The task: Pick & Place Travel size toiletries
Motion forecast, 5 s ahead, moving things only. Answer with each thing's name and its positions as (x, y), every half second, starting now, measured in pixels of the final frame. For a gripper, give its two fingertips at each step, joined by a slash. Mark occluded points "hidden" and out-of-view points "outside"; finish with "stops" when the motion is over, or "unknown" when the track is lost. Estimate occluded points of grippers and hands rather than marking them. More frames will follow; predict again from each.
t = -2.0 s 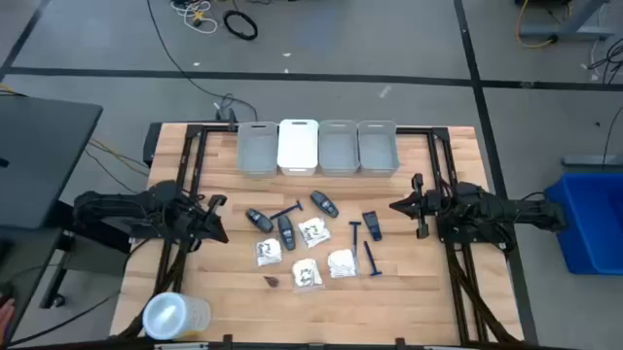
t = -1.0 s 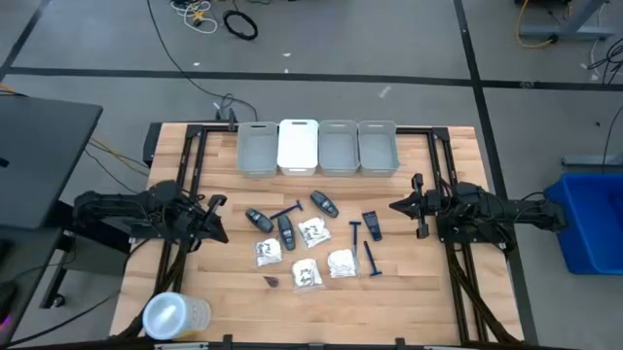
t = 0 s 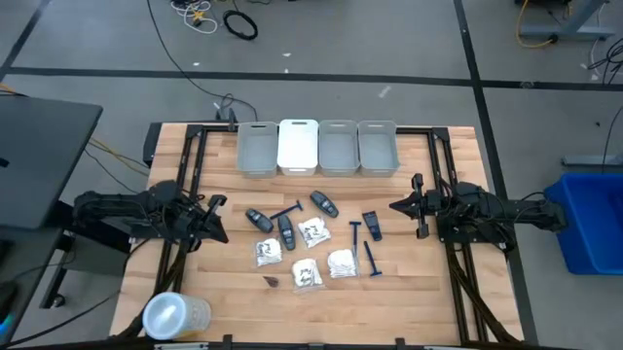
robot's left gripper: (228, 242)/(228, 243) (229, 240)/(229, 241) (227, 238)/(226, 239) (228, 229)/(227, 230) (228, 215)/(228, 216) (239, 200)/(238, 201) (245, 185)/(244, 188) (261, 195)/(261, 197) (272, 205)/(272, 205) stops

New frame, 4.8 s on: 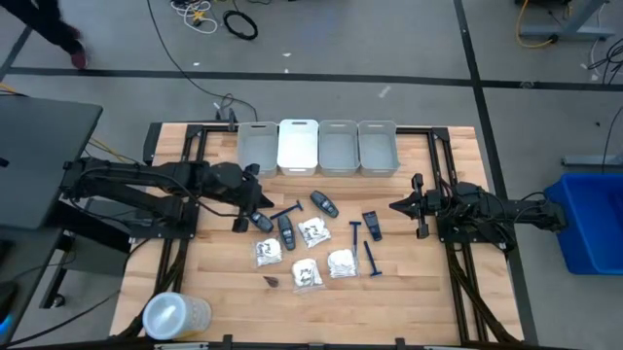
robot's left gripper: (274, 205)/(273, 206) (273, 206)/(273, 208) (268, 211)/(267, 213) (266, 212)/(265, 214) (266, 210)/(266, 213) (267, 209)/(264, 222) (265, 215)/(257, 229) stops

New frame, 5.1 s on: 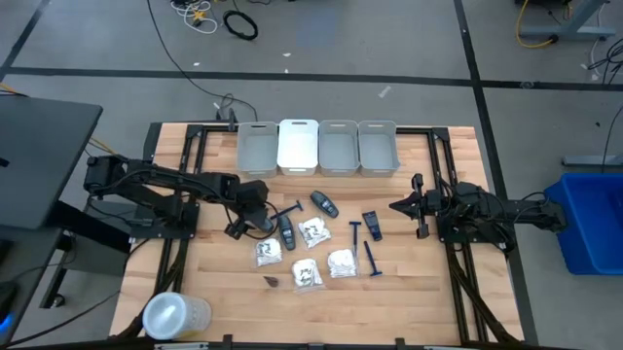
dark gray toiletry bottle: (259, 221) (259, 221) (259, 221) (259, 221) (259, 221) (259, 219) (262, 210) (274, 194) (279, 180) (269, 160) (259, 141)
robot's left gripper: (265, 212)/(255, 228) (266, 213)/(255, 230) (266, 215)/(255, 232) (264, 217)/(256, 230) (264, 217)/(256, 230) (264, 215)/(257, 227) (265, 210)/(258, 223) (278, 185)/(273, 200) (281, 173)/(278, 189) (272, 151)/(273, 166) (256, 129)/(261, 142)

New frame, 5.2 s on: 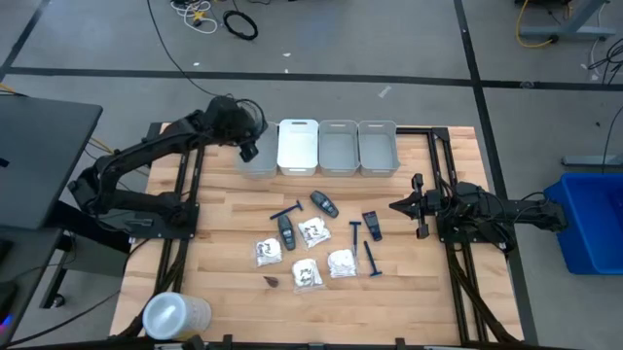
dark gray toiletry bottle: (255, 133) (253, 133) (255, 144) (255, 151) (256, 154) stops
robot's left gripper: (251, 125)/(259, 138) (248, 126)/(258, 135) (250, 138)/(261, 144) (252, 145)/(262, 151) (252, 147)/(263, 154) (252, 147)/(264, 156) (252, 138)/(264, 147) (264, 151)/(274, 162) (273, 162)/(280, 176) (280, 179)/(284, 195) (287, 189)/(281, 207)

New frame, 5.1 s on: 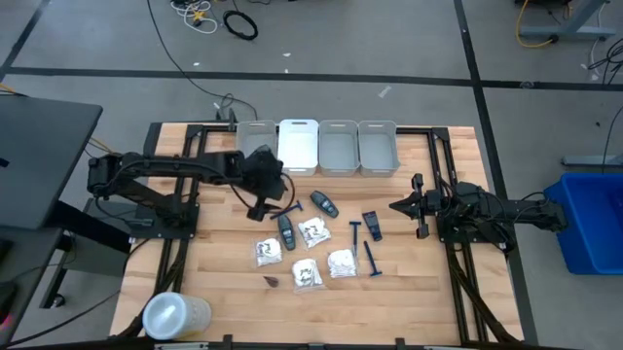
robot's left gripper: (288, 192)/(281, 209) (290, 194)/(281, 211) (291, 195)/(280, 211) (293, 205)/(278, 218) (297, 216)/(281, 226) (293, 221)/(277, 230) (292, 219)/(276, 227) (292, 226)/(275, 232) stops

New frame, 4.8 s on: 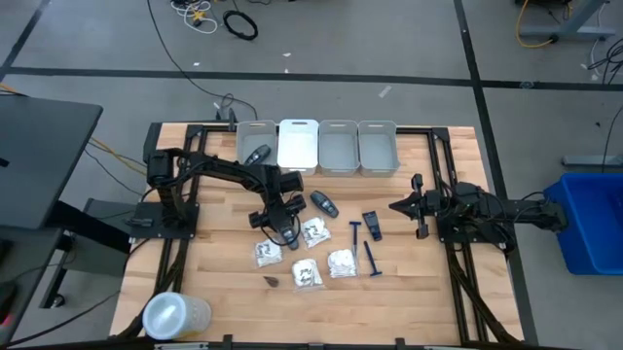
dark gray toiletry bottle: (288, 233) (288, 233) (291, 225) (293, 217) (295, 192) (288, 165) (275, 150) (262, 138) (256, 137) (256, 144) (257, 148)
robot's left gripper: (293, 226)/(277, 232) (291, 227)/(278, 232) (292, 221)/(280, 229) (292, 208)/(281, 218) (291, 183)/(288, 197) (283, 163)/(285, 176) (266, 137)/(273, 148) (254, 130)/(262, 140) (248, 134)/(256, 143) (246, 133)/(258, 145) (257, 139)/(266, 154)

